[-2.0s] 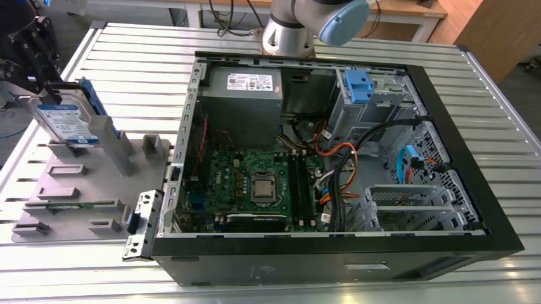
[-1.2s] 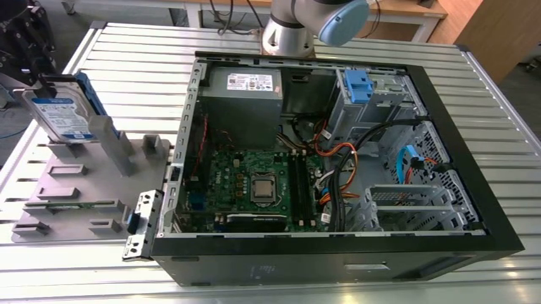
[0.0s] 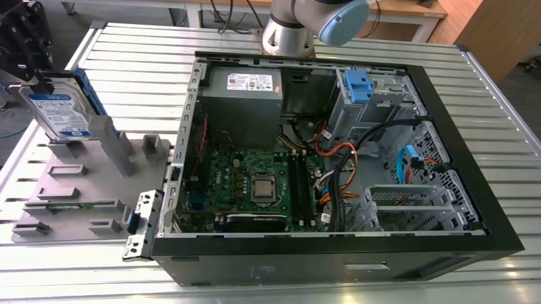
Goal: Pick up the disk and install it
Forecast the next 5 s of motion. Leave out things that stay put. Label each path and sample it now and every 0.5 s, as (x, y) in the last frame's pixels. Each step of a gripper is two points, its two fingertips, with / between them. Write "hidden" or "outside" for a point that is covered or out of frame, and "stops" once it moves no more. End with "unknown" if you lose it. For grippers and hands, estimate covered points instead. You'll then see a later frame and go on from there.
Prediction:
hard disk in blue caddy: (63, 107) (62, 107) (61, 106) (61, 105) (60, 104) (59, 102) (59, 101) (58, 100) (57, 100) (56, 98) (52, 92)
black robot gripper: (43, 90)/(49, 81) (43, 90)/(49, 81) (42, 89)/(48, 80) (41, 88)/(47, 78) (39, 86)/(45, 77) (38, 85)/(44, 75) (37, 84)/(43, 74) (36, 83)/(42, 73) (35, 82)/(41, 73) (34, 80)/(40, 70) (29, 73)/(35, 64)

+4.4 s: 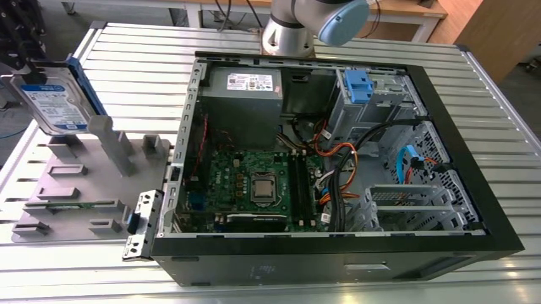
hard disk in blue caddy: (57, 99) (53, 93) (49, 88) (45, 82) (40, 73) (35, 65) (30, 56) (25, 45) (19, 35) (14, 25) (9, 18)
black robot gripper: (35, 81)/(41, 72) (30, 74)/(36, 65) (25, 68)/(31, 58) (20, 61)/(26, 51) (14, 50)/(20, 41) (8, 38)/(14, 30) (2, 27)/(8, 19) (0, 19)/(4, 11) outside outside outside

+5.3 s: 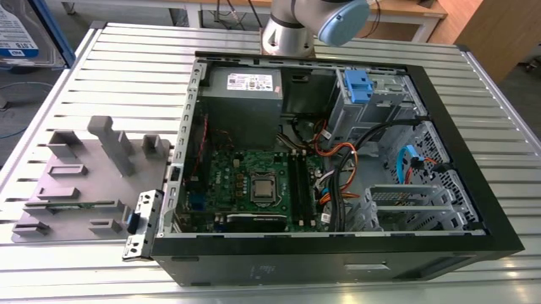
hard disk in blue caddy: (8, 16) (9, 16) (15, 16) (24, 17) (36, 18) (48, 18) (61, 18) (74, 19) (86, 19) (97, 19) (106, 19)

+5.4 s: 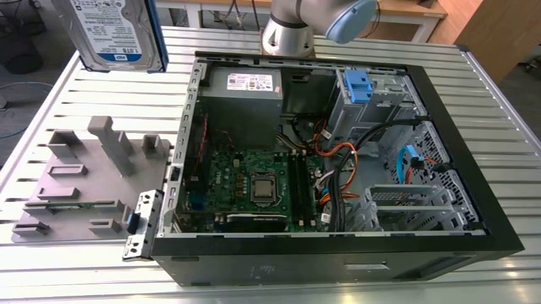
hard disk in blue caddy: (112, 19) (118, 20) (123, 20) (134, 20) (146, 21) (157, 21) (167, 21) (177, 22) (187, 22) (193, 22) (199, 23)

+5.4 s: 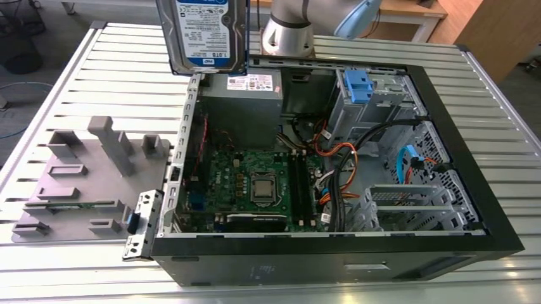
hard disk in blue caddy: (205, 23) (208, 23) (211, 23) (214, 23) (218, 24) (224, 24) (231, 24) (238, 24) (243, 24) (248, 24) (254, 25)

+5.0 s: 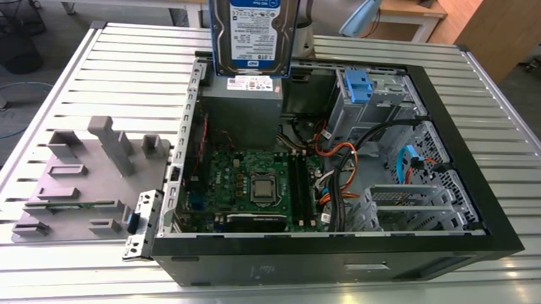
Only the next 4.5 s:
hard disk in blue caddy: (254, 25) (256, 25) (258, 25) (260, 25) (261, 25) (262, 25) (264, 25) (265, 25) stops

